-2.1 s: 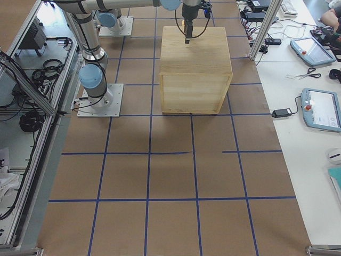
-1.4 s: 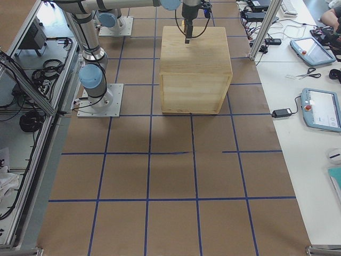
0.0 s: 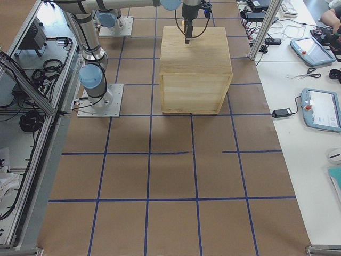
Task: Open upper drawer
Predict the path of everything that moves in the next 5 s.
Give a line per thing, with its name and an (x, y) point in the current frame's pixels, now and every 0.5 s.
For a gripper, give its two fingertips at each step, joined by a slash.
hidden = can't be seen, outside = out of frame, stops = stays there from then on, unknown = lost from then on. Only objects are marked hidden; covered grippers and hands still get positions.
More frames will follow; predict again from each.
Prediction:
robot's left gripper: outside (192, 3)/(195, 5) (195, 22)/(198, 23) (194, 28)/(197, 31) (194, 31)/(196, 33) (193, 33)/(195, 35) (193, 33)/(195, 36) (193, 33)/(195, 36) (194, 33)/(195, 36) (194, 32)/(194, 36) (194, 30)/(193, 34)

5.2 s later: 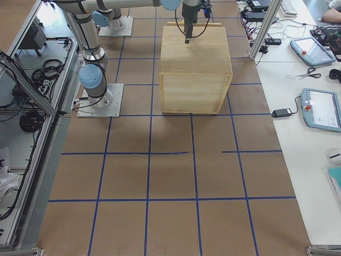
wooden upper drawer: (194, 46) (195, 42) (195, 39) (195, 36) (195, 36) (195, 36) (195, 33) stops
robot's left gripper: (195, 28)/(194, 33) (197, 22)/(195, 27) (197, 18)/(195, 24) (197, 18)/(195, 23) (196, 19)/(195, 24) (196, 18)/(195, 23) (197, 14)/(196, 19) (197, 11)/(196, 17) (196, 11)/(195, 16) stops

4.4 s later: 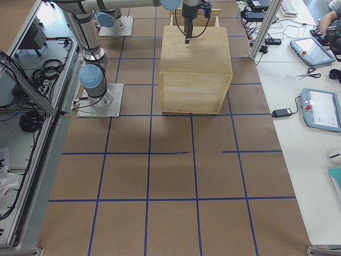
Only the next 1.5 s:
robot's left gripper: (194, 11)/(193, 16) (194, 10)/(193, 16) (193, 7)/(192, 12) outside

